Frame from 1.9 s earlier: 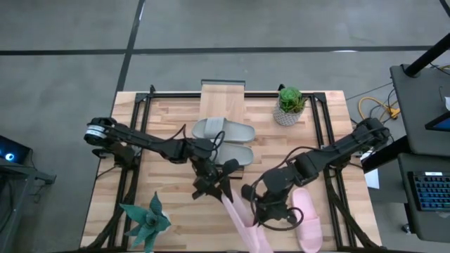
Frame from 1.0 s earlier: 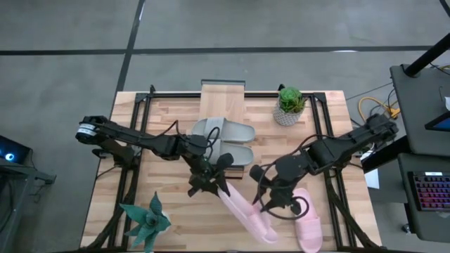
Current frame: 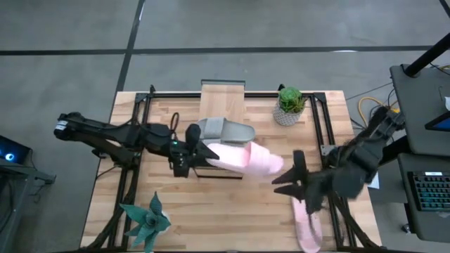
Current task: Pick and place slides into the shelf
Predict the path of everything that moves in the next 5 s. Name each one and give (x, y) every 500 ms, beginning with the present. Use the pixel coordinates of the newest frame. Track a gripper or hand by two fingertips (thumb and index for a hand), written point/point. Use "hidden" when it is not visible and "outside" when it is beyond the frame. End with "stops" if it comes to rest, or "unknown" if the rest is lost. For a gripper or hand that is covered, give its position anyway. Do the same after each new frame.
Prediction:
pink slide sandal: (243, 158) (243, 157) (245, 156) (247, 156) (250, 158) (246, 151) (237, 135) (233, 120) (232, 108) (230, 98) (231, 103)
robot's left gripper: (219, 158)/(218, 160) (217, 157)/(216, 159) (220, 158)/(220, 160) (222, 157)/(221, 159) (226, 159)/(226, 161) (225, 146)/(224, 156) (207, 125)/(209, 142) (187, 122)/(190, 141) (178, 120)/(182, 137) (176, 118)/(181, 135) (176, 116)/(181, 133)
robot's right gripper: (275, 190)/(273, 184) (275, 170)/(275, 166) (275, 161)/(274, 155) (275, 162)/(274, 153) (272, 163)/(271, 157) (266, 155)/(266, 155) (254, 131)/(254, 131) (245, 106)/(245, 106) (240, 96)/(240, 96) (237, 94)/(237, 94) (240, 103)/(240, 103)

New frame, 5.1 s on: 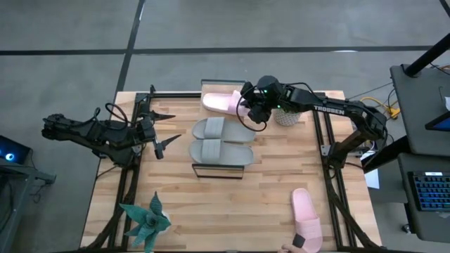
robot's right gripper: (241, 105)/(241, 105) (243, 108)/(242, 106) (245, 110)/(241, 103) (246, 111)/(243, 104) (251, 109)/(248, 103) (257, 120)/(254, 115) (259, 122)/(258, 118) (257, 122)/(256, 118) (256, 123)/(254, 115) (252, 119)/(250, 113) (251, 114)/(250, 112)

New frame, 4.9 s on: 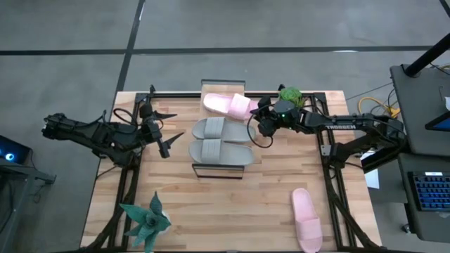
robot's left gripper: (177, 115)/(183, 131) (177, 115)/(184, 131) (177, 115)/(184, 131) (177, 115)/(184, 131) (177, 115)/(184, 131) (177, 115)/(184, 131) (182, 115)/(188, 131) (188, 119)/(194, 135) stops
robot's right gripper: (251, 115)/(250, 112) (250, 114)/(250, 113) (251, 115)/(251, 115) (252, 119)/(251, 115) (255, 118)/(254, 111) (259, 118)/(259, 110) (260, 135)/(259, 126) (270, 180)/(268, 170) (272, 198)/(271, 190) (290, 203)/(290, 196) (304, 226)/(304, 216)

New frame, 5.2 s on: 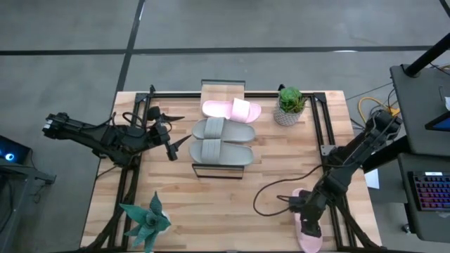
pink slide sandal: (307, 221) (307, 221) (307, 221) (307, 221) (287, 220) (268, 225) (254, 230) (243, 235) (243, 235) (240, 231) (240, 231)
robot's left gripper: (185, 118)/(191, 134) (187, 119)/(193, 135) (187, 119)/(193, 136) (187, 119)/(193, 135) (188, 120)/(193, 136) (197, 141)/(196, 160) (209, 171)/(203, 187) (231, 182)/(222, 197) (234, 198)/(221, 210) (238, 202)/(225, 214) (237, 202)/(229, 210)
robot's right gripper: (302, 232)/(301, 221) (304, 228)/(304, 218) (304, 233)/(304, 223) (306, 234)/(306, 228) (288, 232)/(288, 232) (267, 240)/(266, 240) (264, 245)/(264, 245) (256, 246)/(256, 246) (255, 244)/(255, 244) (252, 238)/(251, 238) (251, 238)/(251, 238)

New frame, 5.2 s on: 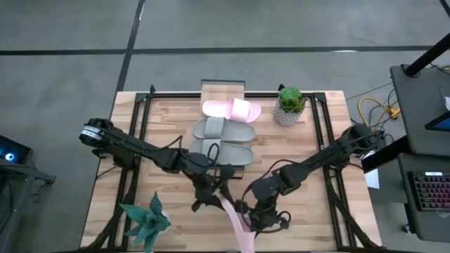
pink slide sandal: (240, 231) (242, 222) (235, 203) (233, 185) (235, 186) (237, 187) (235, 186) (228, 166) (220, 125) (223, 96) (227, 87)
robot's left gripper: (235, 204)/(231, 209) (229, 203)/(227, 205) (219, 192)/(217, 194) (210, 183)/(209, 186) (212, 183)/(211, 186) (215, 185)/(214, 187) (216, 176)/(212, 187) (202, 155)/(197, 180) (189, 142)/(186, 166) (176, 124)/(179, 147) (173, 115)/(181, 136)
robot's right gripper: (250, 237)/(250, 237) (252, 228)/(249, 226) (253, 209)/(246, 200) (262, 197)/(259, 189) (257, 192)/(254, 182) (254, 193)/(252, 186) (249, 184)/(249, 184) (245, 164)/(245, 164) (237, 125)/(237, 125) (237, 95)/(237, 95) (244, 76)/(244, 76)

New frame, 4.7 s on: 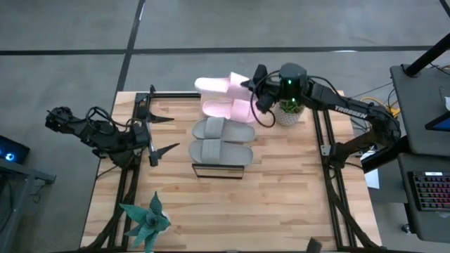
human hand: outside outside outside (279, 251)/(268, 244) (280, 248)/(267, 238) (280, 246)/(266, 234) (281, 245)/(266, 231) (290, 247)/(277, 230) (293, 250)/(282, 237) stops
robot's left gripper: (174, 120)/(179, 142) (174, 115)/(182, 136) (173, 112)/(182, 133) (173, 112)/(183, 132) stops
robot's right gripper: (241, 86)/(241, 86) (242, 78)/(242, 78) (241, 81)/(241, 81) (240, 85)/(240, 85) (241, 82)/(241, 82) (241, 84)/(241, 84) (243, 86)/(241, 83) (249, 79)/(246, 75) (252, 86)/(251, 85) (251, 91)/(251, 91) (248, 86)/(248, 86)

